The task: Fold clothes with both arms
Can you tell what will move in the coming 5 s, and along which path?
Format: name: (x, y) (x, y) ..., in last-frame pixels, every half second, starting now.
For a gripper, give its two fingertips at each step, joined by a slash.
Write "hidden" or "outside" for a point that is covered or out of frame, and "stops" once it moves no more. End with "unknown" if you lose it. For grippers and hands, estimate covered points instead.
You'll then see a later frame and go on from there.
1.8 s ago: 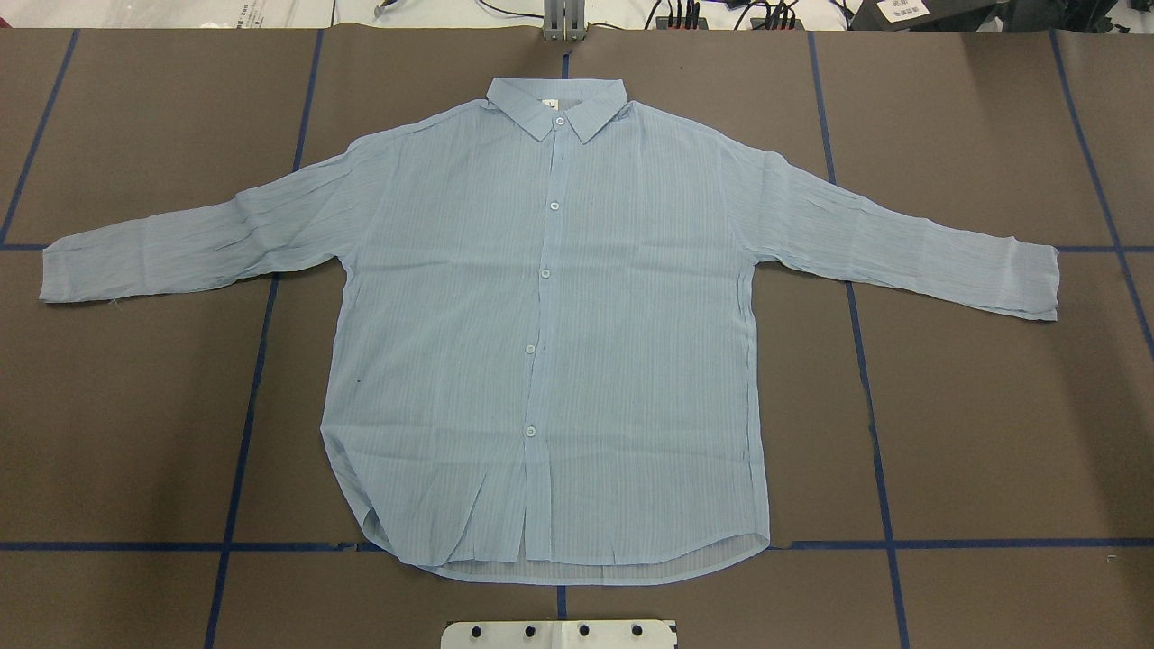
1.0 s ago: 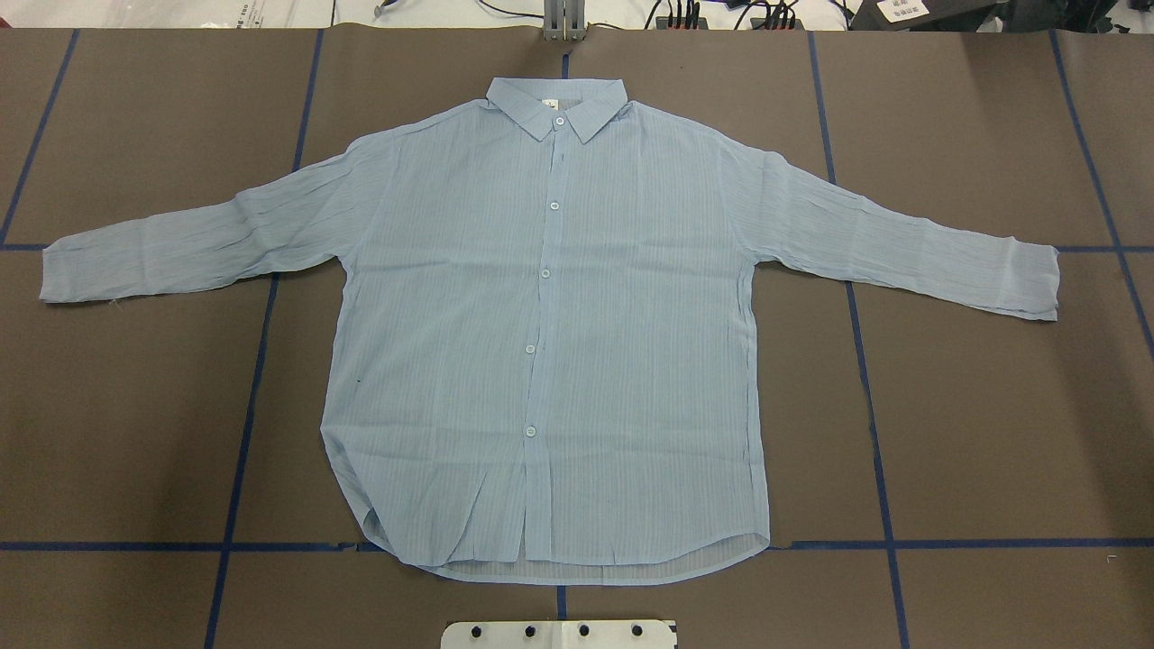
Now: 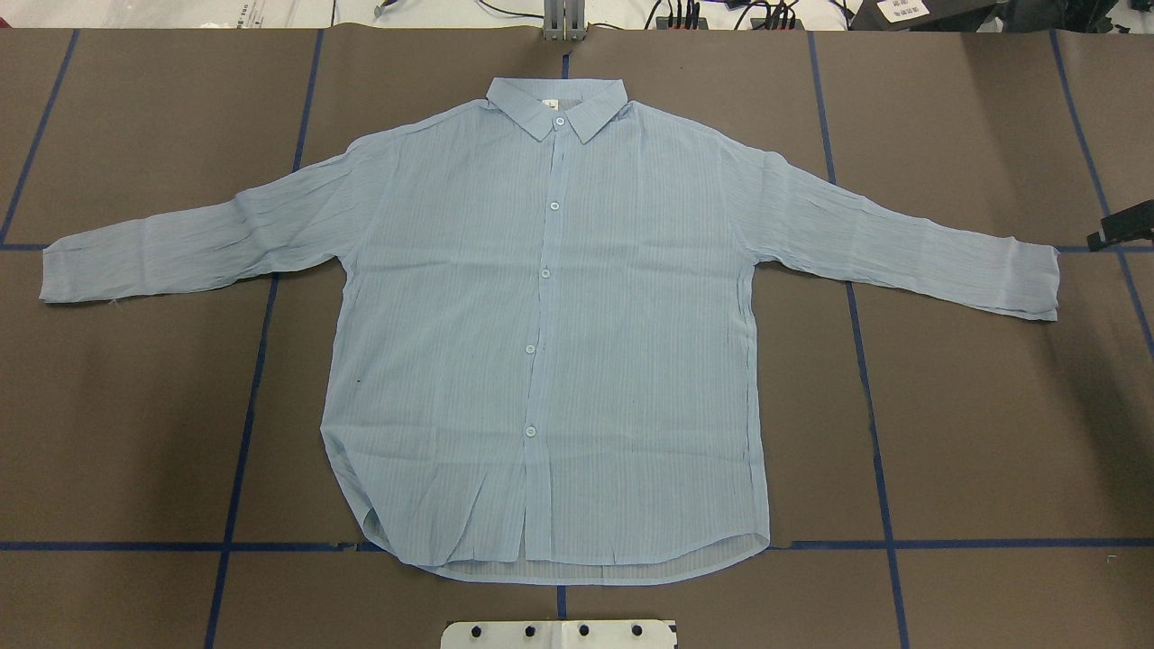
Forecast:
light blue button-up shirt: (546, 315) (546, 315) (546, 315) (546, 315) (546, 315) (546, 315) (545, 314) (535, 314) (518, 318) (510, 322) (508, 323)
robot's right gripper: (1096, 245)/outside (1018, 276)/(1073, 271) (1015, 290)/(1067, 285) (1026, 294)/(1072, 290) (1042, 292)/(1051, 291) (1044, 288)/(1044, 288) (1014, 244)/(1014, 244) (886, 131)/(886, 131) (700, 91)/(700, 91) (565, 134)/(566, 135) (493, 190)/(493, 190)

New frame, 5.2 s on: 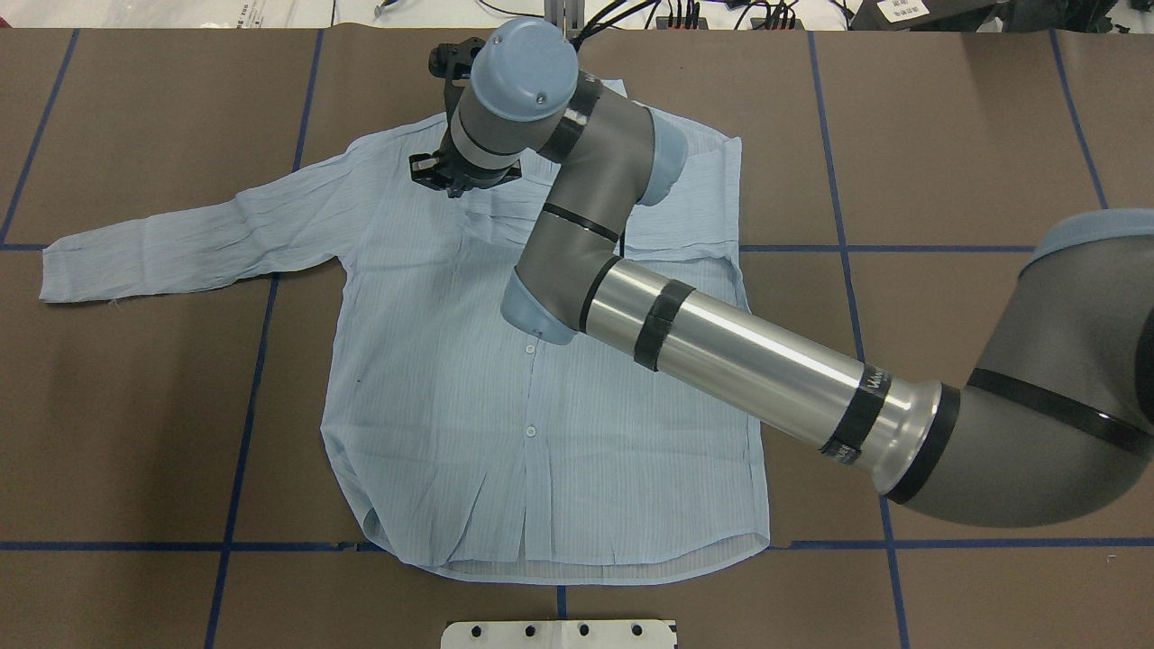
robot's left gripper: outside outside outside outside/(26, 227) (1, 243)/(57, 238) (16, 240)/(64, 236) (26, 248)/(69, 244) stops
robot's right gripper: (453, 192)/(454, 192) (386, 202)/(426, 198) (384, 204)/(455, 200) (466, 180)/(541, 177) (570, 169)/(647, 163) (587, 169)/(663, 162) (596, 174)/(671, 167) stops

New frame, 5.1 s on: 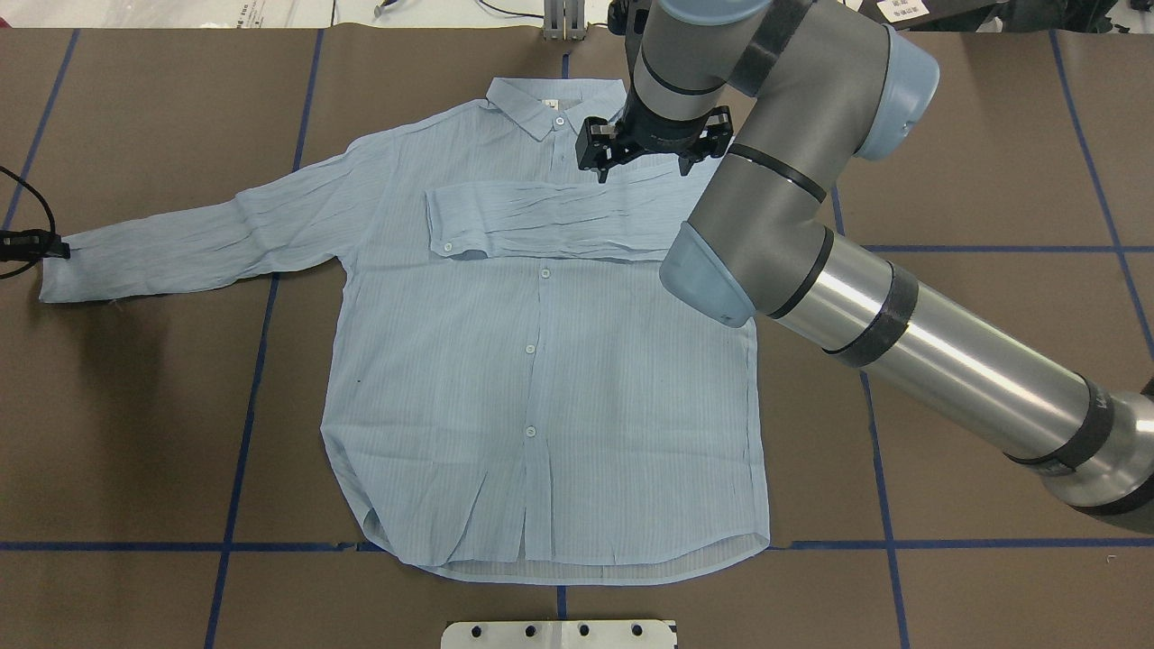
light blue button-up shirt: (508, 323) (508, 323) (508, 323) (508, 323) (512, 323) (525, 324) (540, 327) stops
robot's left gripper: (32, 254)/(66, 251) (37, 253)/(64, 251) (52, 251)/(57, 251) (71, 243)/(72, 242) (110, 206)/(111, 206) (221, 127)/(221, 126) (365, 134)/(365, 133) (431, 111)/(431, 110) (461, 75)/(462, 74) (478, 39)/(478, 38) (489, 39)/(490, 38)
robot's right gripper: (604, 177)/(678, 170) (613, 181)/(686, 171) (621, 181)/(695, 171) (647, 175)/(721, 166) (741, 174)/(813, 164) (865, 177)/(936, 162) (953, 177)/(1023, 158) (964, 178)/(1035, 159) stops

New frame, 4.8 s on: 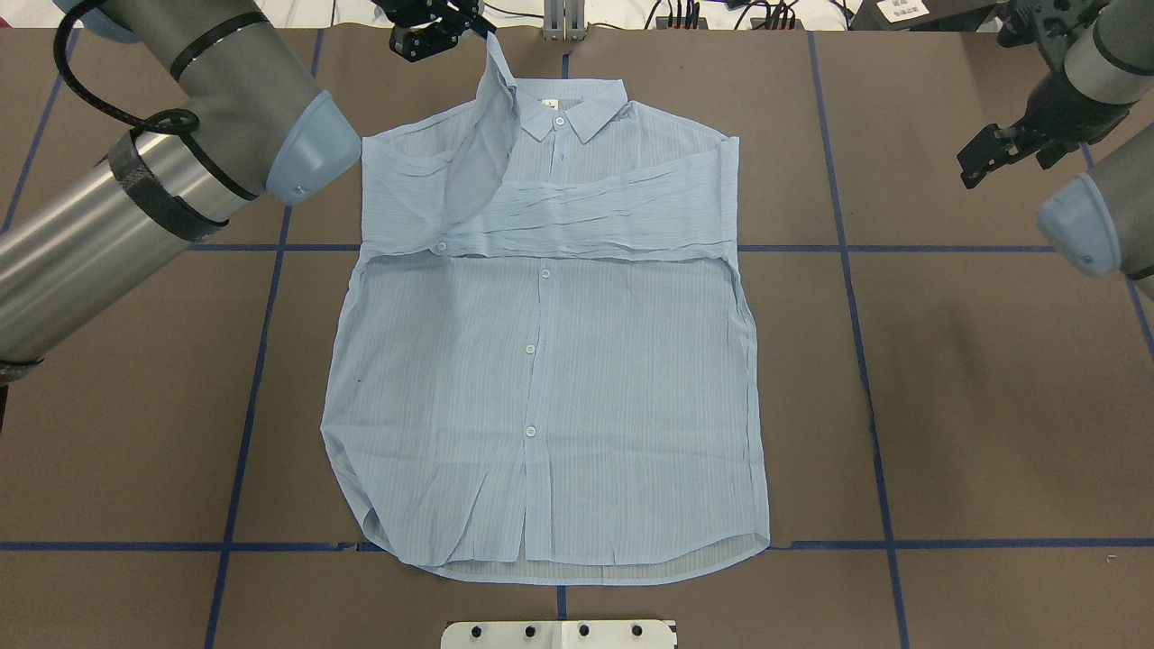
robot's left gripper: (486, 35)/(487, 34) (507, 73)/(508, 72) (594, 156)/(594, 155) (624, 201)/(624, 200) (633, 198)/(633, 197) (648, 208)/(677, 175) (583, 243)/(630, 197) (460, 291)/(521, 256) (358, 332)/(429, 306) (345, 344)/(416, 319) (346, 345)/(417, 321)
robot's right gripper: (968, 182)/(1038, 164) (967, 182)/(1037, 164) (961, 178)/(1032, 160) (960, 178)/(1030, 160) (959, 177)/(1030, 159) (958, 179)/(1028, 160) (939, 206)/(1007, 195) (880, 303)/(949, 300) (804, 400)/(875, 400) (757, 482)/(827, 479) (737, 516)/(800, 512)

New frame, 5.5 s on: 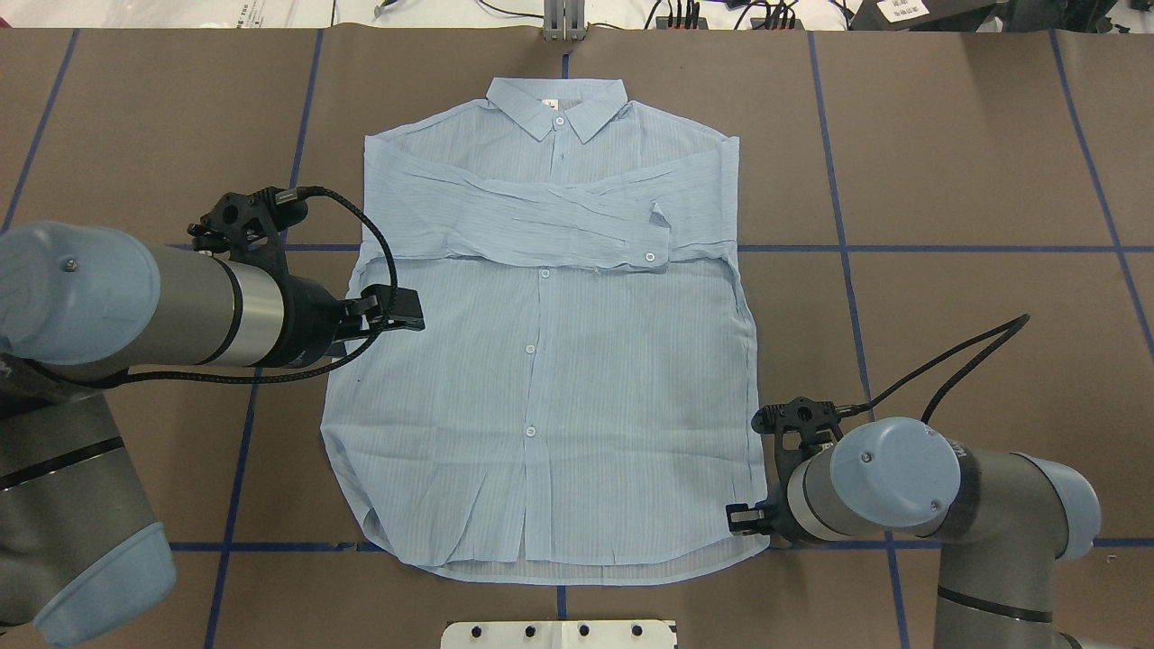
robot's left gripper: (347, 345)/(418, 321) (348, 344)/(419, 320) (347, 345)/(418, 321) (337, 356)/(408, 332) (322, 470)/(393, 446) (329, 515)/(393, 492) (334, 513)/(393, 492) (339, 510)/(391, 491) (352, 506)/(383, 495) (370, 500)/(376, 498) (370, 484)/(370, 484)
robot's right gripper: (743, 526)/(781, 523) (750, 533)/(782, 530) (759, 532)/(766, 531) (757, 527)/(757, 527) (746, 515)/(747, 515) (747, 498)/(748, 498) (749, 493)/(749, 493) (749, 490)/(750, 489) (751, 485)/(751, 485) (752, 482)/(752, 482) (755, 471)/(756, 471)

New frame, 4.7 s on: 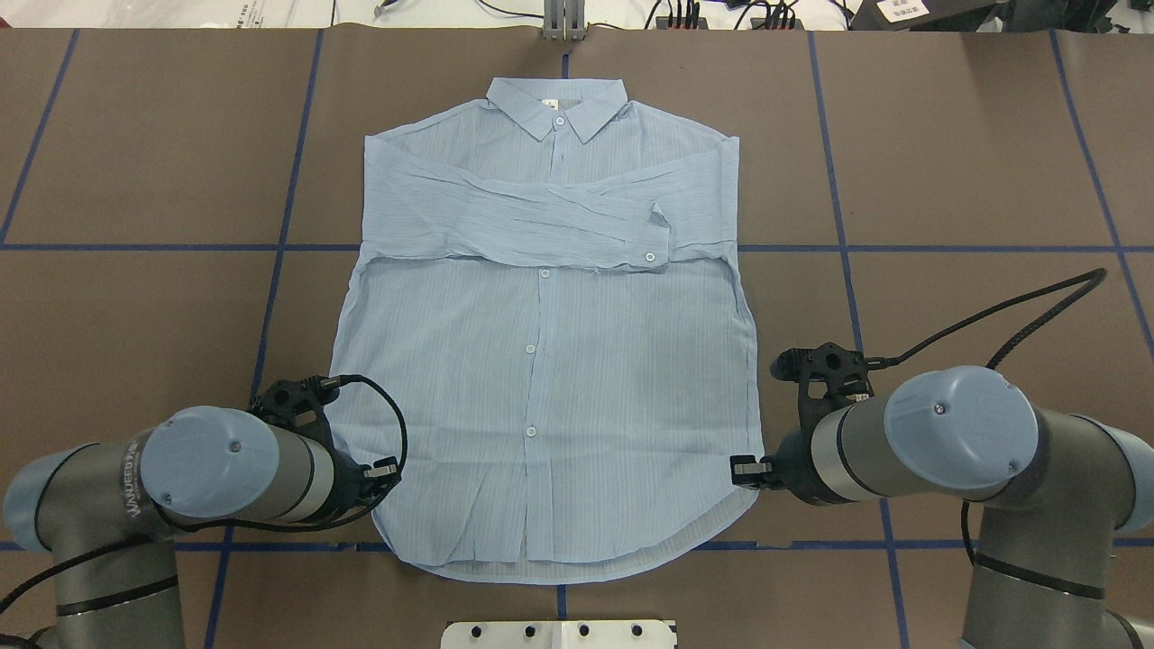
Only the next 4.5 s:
light blue button-up shirt: (548, 332) (548, 327) (548, 322) (548, 320) (548, 317) (551, 310) (554, 298) (555, 277) (552, 266) (551, 249)
robot's left gripper: (373, 495)/(374, 495) (367, 477)/(367, 476) (360, 461)/(361, 461) (355, 459)/(355, 459) (338, 464)/(338, 463) (338, 457)/(339, 457) (337, 439)/(337, 439) (340, 431)/(340, 431) (350, 392)/(350, 392) (374, 327)/(374, 327)
robot's right gripper: (752, 480)/(753, 480) (760, 461)/(761, 461) (771, 442)/(771, 442) (772, 440)/(772, 440) (781, 426)/(781, 426) (797, 405)/(797, 405) (805, 390)/(805, 390) (819, 369)/(820, 369) (792, 337)/(793, 337) (773, 281)/(774, 281)

